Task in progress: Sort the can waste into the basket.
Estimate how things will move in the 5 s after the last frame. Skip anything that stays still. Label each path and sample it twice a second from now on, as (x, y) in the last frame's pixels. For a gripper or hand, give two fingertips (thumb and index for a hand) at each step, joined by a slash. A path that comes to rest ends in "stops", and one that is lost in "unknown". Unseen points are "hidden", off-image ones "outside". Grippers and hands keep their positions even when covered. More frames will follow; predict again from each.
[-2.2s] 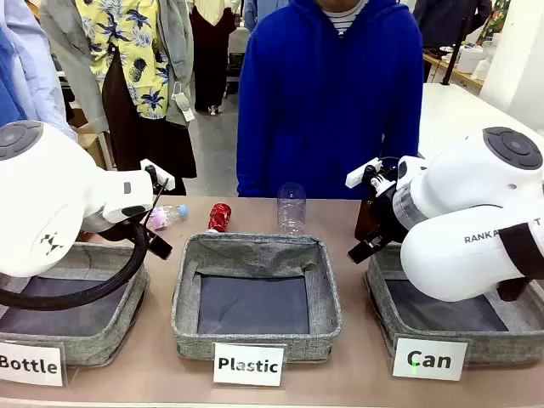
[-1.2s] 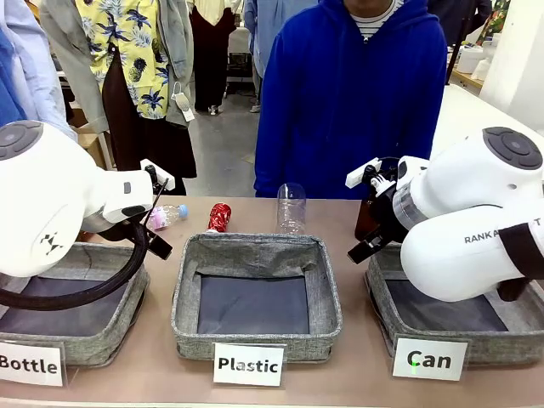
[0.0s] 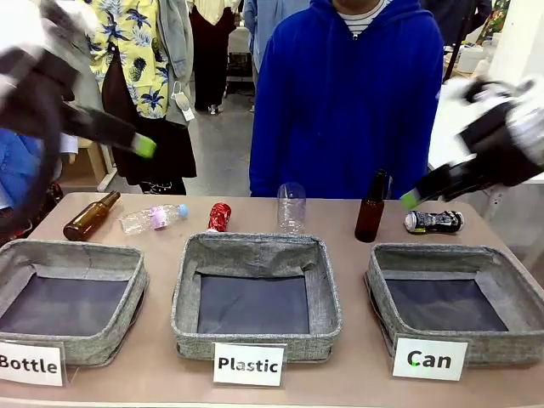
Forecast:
small plastic bottle with pink label and blue cap: (154, 218) (154, 218) (154, 218) (154, 218) (154, 218) (153, 218) (162, 137) (201, 232) (212, 290) (215, 307) (215, 308)
hand on the left: outside outside (286, 177)/(279, 183) (216, 199)/(194, 201) (164, 219)/(130, 214) (163, 226)/(130, 213) (185, 143)/(140, 107) (228, 232)/(192, 226) (228, 253)/(189, 252) (259, 182)/(242, 184) outside
robot's left gripper: (144, 147)/(108, 136) outside outside outside stops
robot's right gripper: (443, 196)/(407, 199) outside outside outside (535, 176)/(498, 168) (523, 181)/(486, 187) (472, 181)/(450, 190) (449, 197)/(459, 216) (446, 201)/(459, 221) (431, 217)/(444, 236) (424, 223)/(437, 243)

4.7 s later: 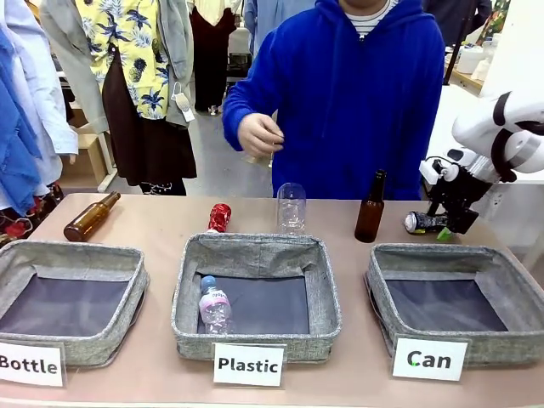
large clear plastic bottle: (291, 212) (291, 212) (291, 212) (291, 212) (291, 212) (290, 212) (289, 211) (286, 191) (269, 219) (259, 259) (258, 293)
crushed black can: (434, 222) (434, 222) (434, 222) (434, 222) (434, 222) (458, 226) (482, 230) (496, 236) (467, 289) (450, 321) (450, 321)
hand on the left: (282, 136)/(281, 142) outside outside outside outside outside outside (306, 184)/(275, 186) (298, 216)/(256, 205) (294, 255)/(248, 240) (291, 270)/(254, 262)
robot's right gripper: (425, 220)/(438, 240) (424, 221)/(436, 241) (425, 212)/(433, 233) (420, 215)/(426, 236) (418, 222)/(423, 236) (428, 214)/(431, 222) (493, 206)/(501, 215) (481, 229)/(510, 252) (482, 228)/(508, 249) (477, 224)/(506, 248) (448, 200)/(480, 207)

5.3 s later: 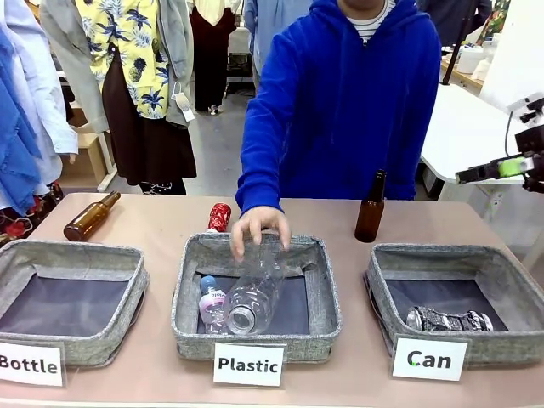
dark brown glass bottle: (371, 209) (371, 209) (371, 209) (371, 209) (371, 209) (371, 209) (371, 209) (359, 186) (343, 156) (315, 145) (257, 155)
hand on the left: (286, 249)/(258, 243) (297, 186)/(289, 189) (301, 178)/(297, 182) (291, 189)/(285, 196) outside outside outside outside (321, 152)/(312, 154) (310, 154)/(299, 156) (269, 167)/(251, 169)
hand on the right: outside outside outside outside outside (374, 192)/(382, 202) (358, 177)/(380, 191) (346, 154)/(363, 163) (336, 129)/(343, 133) (320, 126)/(323, 130) (316, 147)/(321, 155)
robot's left gripper: outside outside outside outside (80, 139)/(40, 145) (153, 183)/(114, 178) (169, 193)/(130, 188) (212, 211)/(176, 208) (207, 192)/(172, 195) (87, 192)/(63, 208) (94, 167)/(71, 186)
robot's right gripper: (459, 175)/(498, 161) (460, 166)/(490, 141) stops

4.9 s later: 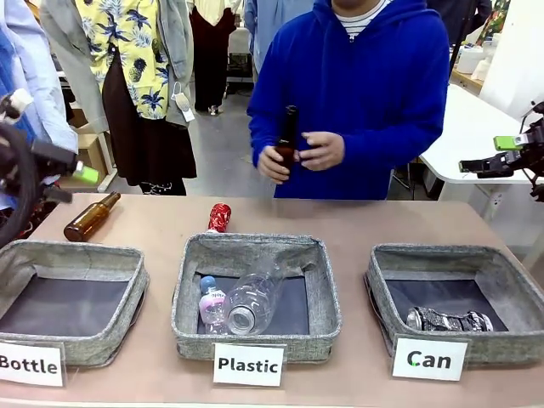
dark brown glass bottle: (285, 146) (144, 190) (125, 240) (105, 289) (101, 299) stops
hand on the left: (296, 156)/(282, 160) (161, 212)/(126, 204) (144, 228)/(113, 222) (127, 244)/(101, 240) outside outside outside outside outside outside (138, 182)/(116, 177)
hand on the right: (303, 134)/(306, 142) (370, 199)/(379, 205) outside outside outside outside outside outside outside outside outside
robot's left gripper: (92, 179)/(70, 198) outside outside outside outside (110, 176)/(66, 189) (198, 196)/(155, 196) (234, 206)/(192, 205) (238, 207)/(198, 204) (275, 207)/(241, 193) (208, 276)/(185, 241)

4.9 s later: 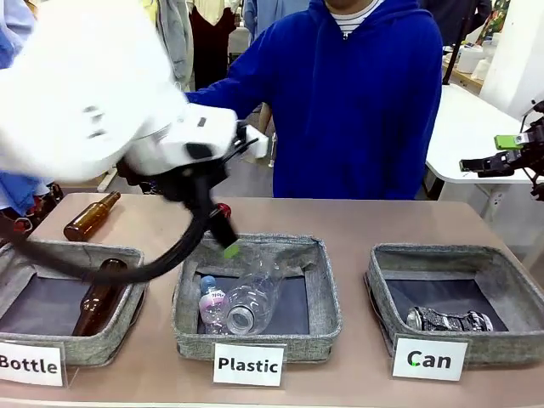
amber glass bottle: (90, 218) (90, 218) (85, 206) (56, 250) (47, 295) (51, 308) (54, 308) (57, 308) stops
hand on the left: (144, 174)/(123, 170) (110, 212)/(89, 203) (99, 213)/(72, 199) (79, 248)/(41, 242) (69, 282)/(29, 278) outside outside outside outside outside outside
robot's left gripper: (224, 258)/(201, 227) (174, 266)/(137, 237) (8, 245)/outside outside outside outside outside (186, 175)/(140, 181) (243, 173)/(206, 172) (261, 188)/(227, 185) (253, 205)/(221, 203)

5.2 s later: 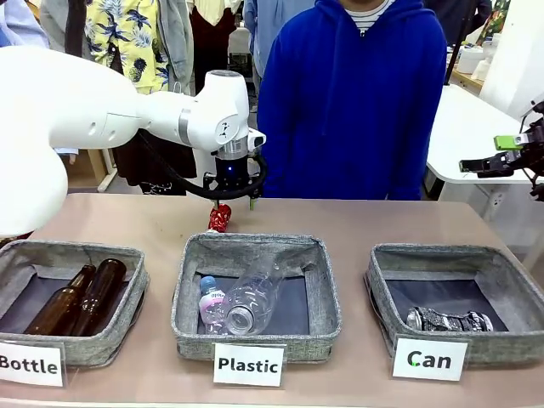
robot's left gripper: (251, 209)/(219, 208) (249, 214)/(216, 213) (242, 220)/(207, 217) (243, 221)/(208, 218) (233, 205)/(198, 200) (220, 208)/(187, 202) (228, 215)/(197, 212) (234, 218)/(204, 217) (234, 224)/(204, 223) (231, 229)/(200, 228) (228, 232)/(205, 231)

